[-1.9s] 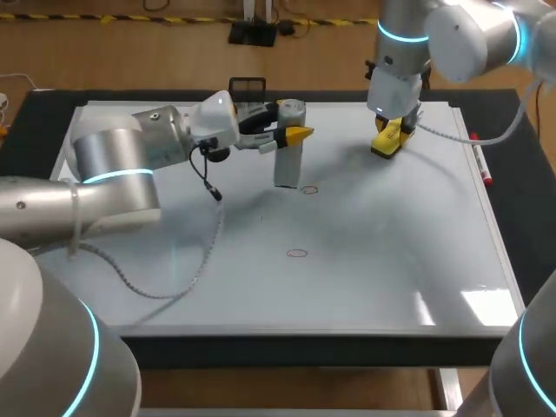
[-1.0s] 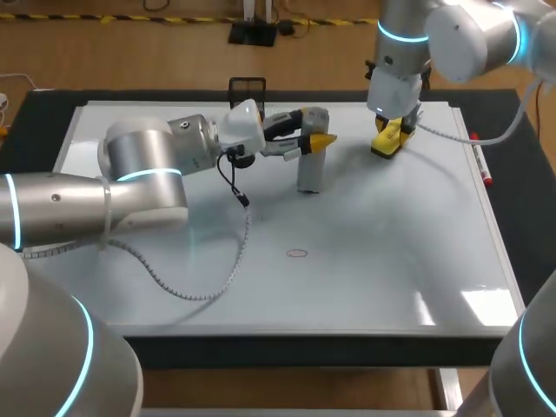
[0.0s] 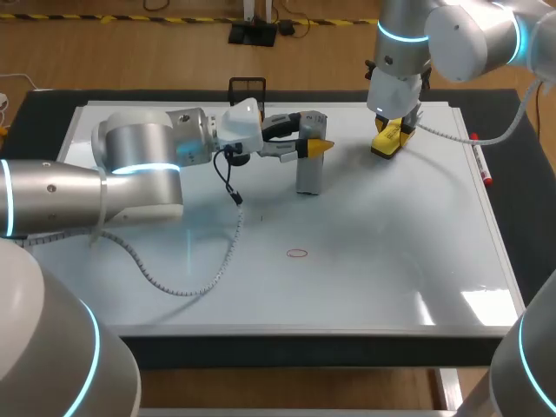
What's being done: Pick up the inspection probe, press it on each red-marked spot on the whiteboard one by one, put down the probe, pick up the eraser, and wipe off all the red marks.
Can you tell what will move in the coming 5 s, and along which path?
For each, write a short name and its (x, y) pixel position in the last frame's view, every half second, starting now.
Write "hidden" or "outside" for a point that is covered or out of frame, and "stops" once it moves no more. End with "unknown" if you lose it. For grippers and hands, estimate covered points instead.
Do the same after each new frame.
grey cylindrical inspection probe: (311, 153) (311, 153) (278, 138) (245, 124) (195, 119) (166, 121) stops
yellow whiteboard eraser: (392, 136) (392, 136) (392, 136) (392, 136) (392, 136) (391, 137) (380, 140) (338, 151) (304, 170) (288, 183) (294, 185)
robot's left gripper: (322, 130) (322, 130) (309, 118) (258, 96) (197, 89) (170, 94) stops
robot's right gripper: (394, 135) (394, 135) (394, 135) (394, 135) (394, 135) (394, 135) (386, 137) (340, 147) (293, 168) (287, 179) (296, 183)

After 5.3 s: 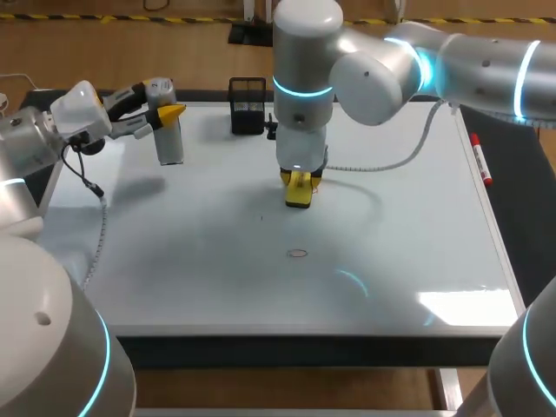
grey cylindrical inspection probe: (165, 121) (165, 121) (165, 121) (165, 121) (165, 121) (165, 121) (170, 123) (203, 139) (246, 176) (274, 199) (296, 213)
yellow whiteboard eraser: (301, 186) (321, 187) (326, 183) (352, 163) (378, 152) (384, 150) stops
robot's left gripper: (170, 93) (170, 93) (170, 93) (170, 93) (170, 93) (170, 93) (172, 94) (210, 114) (252, 150) (285, 180) (306, 190)
robot's right gripper: (302, 183) (322, 184) (328, 179) (354, 159) (382, 150) (385, 148) stops

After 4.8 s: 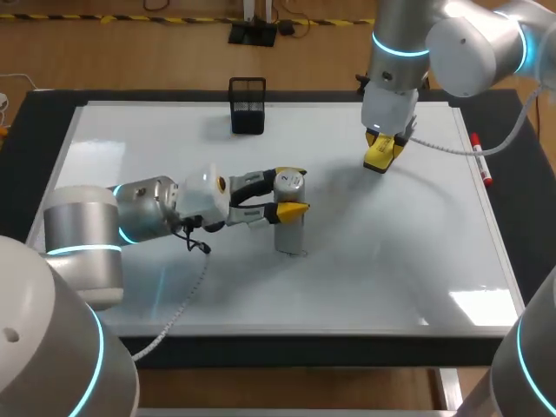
grey cylindrical inspection probe: (289, 211) (301, 215) (300, 215) (299, 215) (300, 210) (276, 184) (220, 156) (165, 149) (155, 154) stops
yellow whiteboard eraser: (384, 150) (384, 150) (384, 150) (384, 150) (384, 150) (384, 150) (384, 150) (384, 150) (384, 150) (359, 163) (322, 194)
robot's left gripper: (298, 187) (311, 190) (311, 192) (309, 193) (310, 190) (286, 162) (226, 132) (167, 122) (154, 128) stops
robot's right gripper: (386, 148) (386, 148) (386, 148) (386, 148) (386, 148) (386, 148) (386, 148) (386, 148) (386, 148) (364, 156) (322, 190)

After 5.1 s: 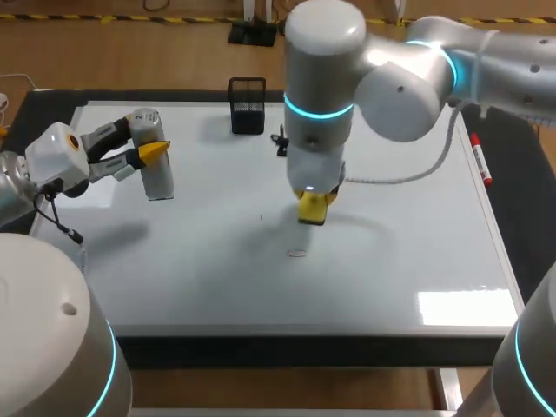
yellow whiteboard eraser: (314, 201) (293, 223) (279, 240) (281, 247) (293, 247) (307, 243) (314, 230) (320, 217) (322, 212) (324, 205) (318, 168)
robot's right gripper: (317, 197) (287, 223) (279, 238) (280, 245) (293, 244) (312, 245) (320, 243) (322, 217) (324, 209) (325, 203) (319, 165)

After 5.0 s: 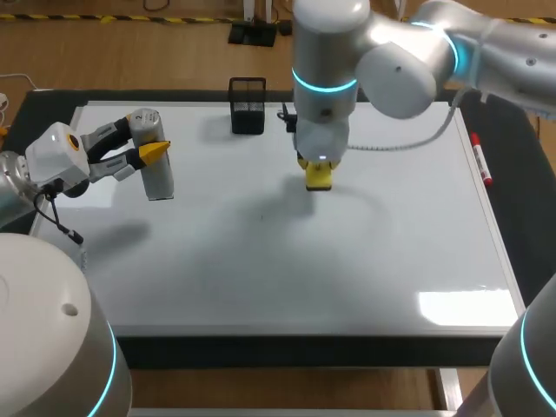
yellow whiteboard eraser: (318, 168) (303, 141) (301, 127) (302, 124) (305, 126) stops
robot's right gripper: (319, 165) (303, 135) (301, 124) (303, 122) (307, 124) (308, 124) (312, 124) (330, 113) (344, 91) (360, 75) (363, 77)

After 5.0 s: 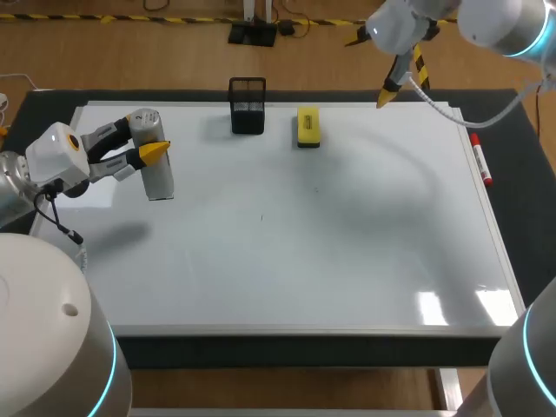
grey cylindrical inspection probe: (153, 155) (154, 155) (174, 119) (193, 82) (211, 57) (226, 50) (241, 43) (245, 55) (245, 66) (246, 74) (247, 82)
robot's left gripper: (154, 128) (154, 128) (170, 101) (196, 52) (219, 23) (238, 17) (244, 18) (249, 29) (249, 39) (251, 50) (252, 58)

